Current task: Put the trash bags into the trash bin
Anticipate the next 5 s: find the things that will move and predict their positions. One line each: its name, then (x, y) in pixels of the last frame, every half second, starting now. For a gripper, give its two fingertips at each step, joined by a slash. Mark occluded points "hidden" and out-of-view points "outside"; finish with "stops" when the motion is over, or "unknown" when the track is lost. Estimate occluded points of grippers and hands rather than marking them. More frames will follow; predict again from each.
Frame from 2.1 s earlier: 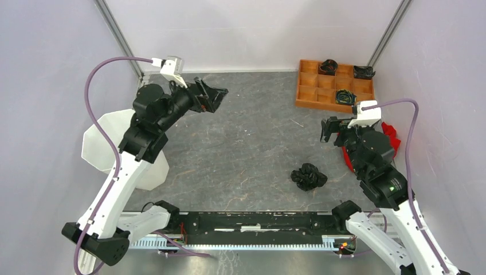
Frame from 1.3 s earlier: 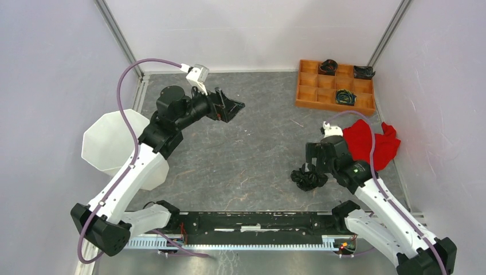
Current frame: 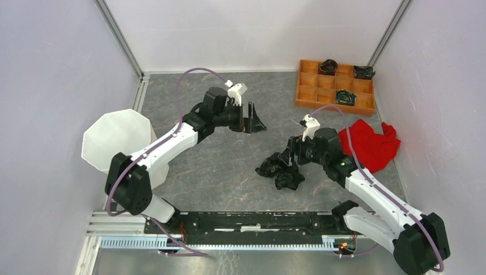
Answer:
black trash bag: (280, 170) (284, 172) (284, 174) (284, 170) (281, 163) (277, 166) (275, 167) (269, 152) (263, 138) (259, 134) (257, 126)
robot's left gripper: (251, 127)/(265, 129) (268, 158)/(282, 161) (272, 168)/(274, 168) (269, 139)/(269, 139) (259, 133)/(276, 140) (266, 148)/(282, 153) (268, 152)/(276, 154) (255, 123)/(255, 123) (250, 119)/(250, 119) (249, 120)/(249, 120) (239, 113)/(239, 113)
robot's right gripper: (280, 155)/(293, 152) (293, 168)/(307, 164) (292, 184)/(308, 179) (292, 183)/(300, 181) (294, 167)/(294, 167) (287, 168)/(287, 168) (287, 173)/(287, 173) (290, 169)/(299, 165) (280, 157)/(296, 151) (268, 163)/(280, 160) (280, 149)/(280, 149)

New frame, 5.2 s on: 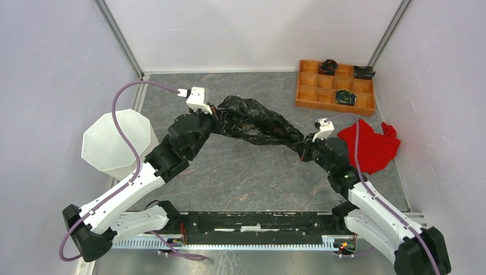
black trash bag: (256, 122) (278, 119) (275, 148) (259, 146) (244, 138) (238, 157) (238, 164) (240, 166) (255, 142) (260, 153) (263, 159)
robot's left gripper: (226, 109)/(226, 109) (218, 111)/(235, 113) (215, 110)/(238, 112) (220, 113)/(243, 116) (207, 108)/(230, 109) (217, 112)/(239, 114) (223, 130)/(244, 132) (215, 160)/(233, 159) (211, 153)/(230, 149) (209, 149)/(228, 146) (216, 163)/(235, 161)
robot's right gripper: (294, 144)/(294, 144) (322, 121)/(322, 121) (266, 152)/(266, 151) (257, 151)/(257, 150) (263, 135)/(264, 134) (264, 181)/(275, 168) (260, 184)/(272, 171) (265, 187)/(265, 187) (275, 135)/(275, 135) (262, 195)/(262, 195) (255, 182)/(259, 177)

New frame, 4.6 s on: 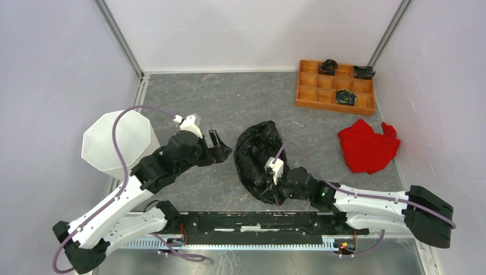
black trash bag: (260, 160) (263, 159) (265, 158) (265, 158) (265, 153) (262, 151) (244, 83) (245, 140) (247, 148) (239, 145) (243, 146)
robot's left gripper: (211, 153)/(230, 150) (218, 166)/(236, 164) (226, 164)/(240, 163) (232, 156)/(245, 154) (241, 149)/(247, 148) (233, 139)/(233, 139) (214, 114)/(214, 114) (205, 132)/(205, 132) (208, 153)/(208, 153) (196, 123)/(196, 123) (202, 143)/(202, 143)
robot's right gripper: (261, 195)/(261, 195) (256, 189)/(263, 181) (273, 152)/(289, 144) (281, 150)/(296, 144) (279, 138)/(279, 138) (286, 135)/(286, 135) (290, 113)/(290, 113) (296, 121)/(296, 121) (289, 151)/(289, 151) (284, 111)/(284, 111) (286, 153)/(286, 153)

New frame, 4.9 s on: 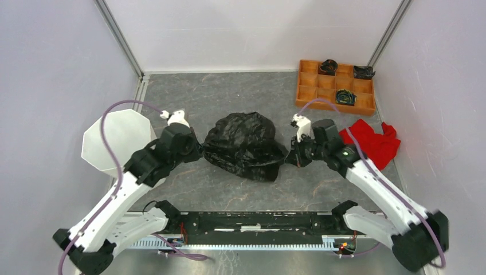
black trash bag: (244, 145) (238, 156) (232, 168) (233, 176) (237, 178) (239, 174) (242, 172) (242, 172) (242, 174) (251, 153) (262, 93)
robot's left gripper: (202, 148)/(202, 148) (183, 136)/(196, 133) (205, 119)/(227, 121) (234, 145)/(253, 156) (234, 148)/(250, 156) (247, 155)/(247, 155) (237, 137)/(237, 137) (241, 133)/(241, 133) (240, 132)/(240, 132) (227, 120)/(227, 120) (214, 99)/(214, 99)
robot's right gripper: (285, 160)/(285, 160) (289, 130)/(289, 130) (281, 131)/(281, 131) (278, 127)/(278, 127) (276, 125)/(276, 125) (274, 120)/(274, 120) (273, 126)/(290, 116) (272, 177)/(287, 167) (263, 192)/(277, 183) (291, 142)/(291, 142) (298, 106)/(298, 106)

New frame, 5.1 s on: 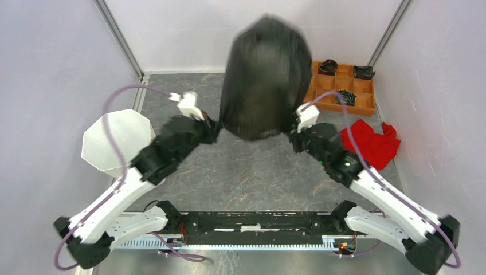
black trash bag: (264, 79) (249, 111) (249, 130) (256, 125) (264, 143) (257, 146) (256, 146) (258, 146) (259, 146) (278, 146) (313, 145)
white octagonal trash bin: (125, 149) (125, 149) (125, 149) (125, 149) (125, 149) (125, 149) (125, 149) (127, 151) (133, 151) (161, 146) (192, 142)
robot's left gripper: (221, 123)/(221, 123) (209, 123)/(209, 123) (230, 152)/(230, 152) (235, 126)/(235, 126) (229, 149)/(229, 149) (212, 135)/(229, 132) (142, 137)/(169, 128) (139, 137)/(161, 130) (160, 132)/(160, 132) (200, 131)/(200, 131) (235, 143)/(235, 143)
robot's right gripper: (289, 132)/(289, 132) (297, 112)/(297, 112) (277, 160)/(277, 160) (282, 119)/(282, 119) (282, 136)/(282, 136) (296, 120)/(296, 120) (302, 121)/(302, 121) (301, 123)/(301, 123) (302, 123)/(302, 123) (327, 118)/(327, 118) (354, 114)/(354, 114)

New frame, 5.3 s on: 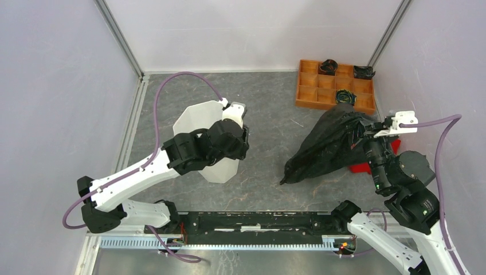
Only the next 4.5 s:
black trash bag: (333, 145) (342, 153) (348, 156) (343, 155) (308, 129) (202, 90) (208, 111) (220, 134) (222, 137) (220, 139)
robot's left gripper: (237, 143)/(247, 146) (255, 129)/(277, 139) (290, 167)/(309, 182) (303, 175)/(304, 176) (259, 90)/(259, 90) (141, 87)/(141, 87) (189, 94)/(189, 94) (227, 94)/(227, 94) (218, 89)/(218, 89) (220, 93)/(220, 93)
robot's right gripper: (355, 115)/(355, 115) (360, 112)/(360, 112) (377, 106)/(377, 106) (377, 107)/(377, 107) (326, 83)/(326, 83) (241, 98)/(241, 98) (229, 97)/(229, 97) (226, 103)/(231, 93) (227, 118)/(235, 95) (220, 120)/(228, 97)

